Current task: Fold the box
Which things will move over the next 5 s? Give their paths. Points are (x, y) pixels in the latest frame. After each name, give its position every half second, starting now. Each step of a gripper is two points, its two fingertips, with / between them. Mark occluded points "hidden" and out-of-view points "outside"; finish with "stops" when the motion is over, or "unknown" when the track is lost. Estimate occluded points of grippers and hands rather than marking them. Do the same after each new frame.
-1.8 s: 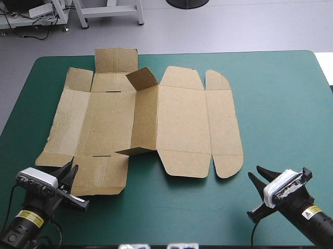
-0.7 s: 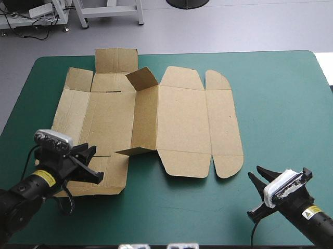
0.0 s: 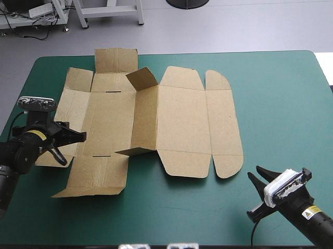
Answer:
brown cardboard box: (142, 123) (142, 123) (142, 123) (142, 123) (142, 123) (149, 122) (162, 120) (164, 117) (158, 104) (169, 115) (180, 140)
left gripper: (59, 123)/(69, 125) (58, 123)/(63, 125) (56, 123)/(57, 126) (55, 123)/(52, 126) (62, 126)/(58, 129) (75, 127)/(72, 130) (91, 125)/(89, 127) (97, 121)/(95, 122) (92, 97)/(91, 97) (112, 81)/(111, 80) (137, 91)/(137, 88)
right gripper: (248, 173)/(257, 167) (248, 173)/(257, 166) (248, 172)/(257, 166) (248, 172)/(257, 166) (248, 172)/(257, 166) (248, 171)/(257, 165) (249, 171)/(258, 165) (249, 170)/(257, 165) (249, 168)/(258, 162) (254, 154)/(264, 148) (259, 134)/(269, 129)

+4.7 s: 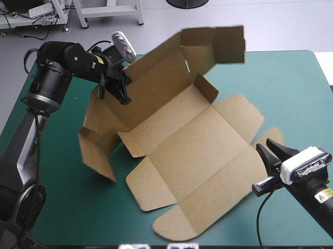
brown cardboard box: (182, 131) (179, 148) (176, 165) (173, 175) (171, 174) (166, 173) (164, 173) stops
left gripper: (132, 81)/(131, 79) (142, 99)/(142, 96) (153, 117)/(153, 114) (158, 129)/(158, 126) stops
right gripper: (257, 144)/(267, 139) (260, 125)/(270, 121) (263, 107)/(273, 102) (260, 91)/(270, 87) (243, 101)/(251, 98) (231, 120)/(235, 113) (224, 139)/(228, 130) (217, 144)/(225, 133) (207, 147)/(218, 133) (204, 139)/(217, 126) (205, 144)/(217, 133)

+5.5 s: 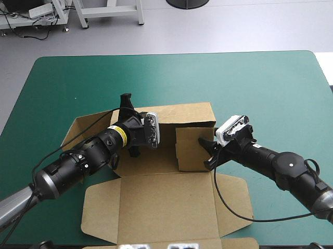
brown cardboard box: (163, 173) (165, 174) (166, 175) (167, 174) (169, 175) (169, 175) (171, 174) (177, 173) (182, 171) (184, 171) (185, 173)
left gripper: (158, 129)/(158, 126) (160, 131)/(160, 128) (162, 133)/(162, 130) (163, 135)/(162, 129) (166, 144)/(159, 123) (165, 143)/(154, 120) (121, 117)/(117, 106) (62, 98)/(72, 96) (46, 99)/(63, 100) (30, 99)/(48, 100) (24, 99)/(42, 100)
right gripper: (198, 139)/(213, 129) (202, 136)/(215, 128) (206, 132)/(216, 127) (209, 128)/(214, 127) (206, 129)/(211, 127) (206, 129)/(210, 127) (210, 128)/(214, 126) (218, 124)/(222, 122) (225, 119)/(229, 118) (234, 115)/(238, 114) (227, 114)/(231, 114)

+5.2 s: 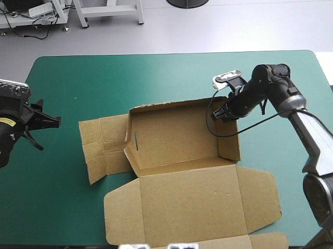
brown cardboard box: (185, 174) (187, 172) (187, 171) (187, 171) (185, 167) (190, 152) (195, 143) (195, 141) stops
left gripper: (24, 99)/(42, 100) (27, 99)/(44, 99) (28, 99)/(46, 100) (29, 99)/(46, 100) (32, 98)/(49, 99) (33, 99)/(51, 100) (40, 104)/(55, 106) (72, 118)/(81, 124) (99, 126)/(103, 133) (113, 119)/(116, 123) (123, 114)/(125, 117)
right gripper: (222, 115)/(226, 114) (216, 109)/(222, 108) (214, 115)/(226, 114) (219, 136)/(230, 133) (219, 134)/(224, 132) (228, 111)/(233, 110) (239, 102)/(244, 101) (239, 99)/(244, 98) (239, 97)/(244, 96) (237, 96)/(242, 95) (234, 96)/(239, 95)

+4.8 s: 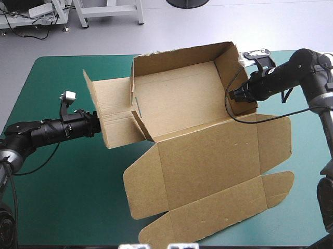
brown cardboard box: (195, 139) (196, 141) (196, 143) (184, 144) (171, 145) (167, 148) (170, 163) (170, 176) (169, 182) (169, 184) (169, 186)
left gripper: (122, 116)/(124, 119) (124, 110)/(126, 113) (127, 103)/(128, 108) (122, 103)/(127, 105) (117, 103)/(126, 103) (117, 105)/(123, 105) (123, 122)/(127, 122) (125, 136)/(128, 136) (125, 143)/(128, 143) (124, 148)/(127, 148) (115, 149)/(121, 149)
right gripper: (236, 95)/(240, 94) (231, 97)/(236, 96) (226, 98)/(231, 97) (217, 99)/(222, 98) (208, 99)/(212, 99) (207, 105)/(211, 105) (211, 125)/(216, 125) (211, 142)/(216, 141) (210, 149)/(215, 148) (208, 153)/(214, 152) (209, 154)/(217, 153)

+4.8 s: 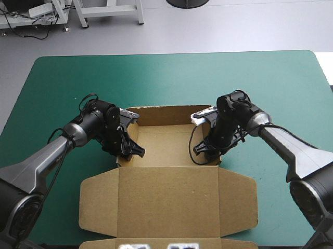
brown cardboard box: (169, 186) (169, 186) (169, 185) (169, 185) (169, 186) (186, 182) (242, 169) (279, 161) stops
left gripper: (123, 151)/(127, 152) (102, 146)/(112, 145) (81, 140)/(97, 139) (64, 139)/(84, 138) (57, 153)/(77, 154) (52, 163)/(72, 165) (52, 163)/(72, 165) (52, 164)/(71, 166) (52, 164)/(71, 165) (53, 161)/(73, 163) (55, 158)/(75, 159)
right gripper: (208, 156)/(215, 155) (210, 152)/(219, 150) (213, 147)/(224, 144) (213, 143)/(225, 140) (207, 140)/(216, 138) (221, 133)/(226, 132) (276, 116)/(281, 115) (311, 109)/(318, 108) (307, 104)/(319, 102) (297, 83)/(310, 81) (275, 107)/(294, 99)

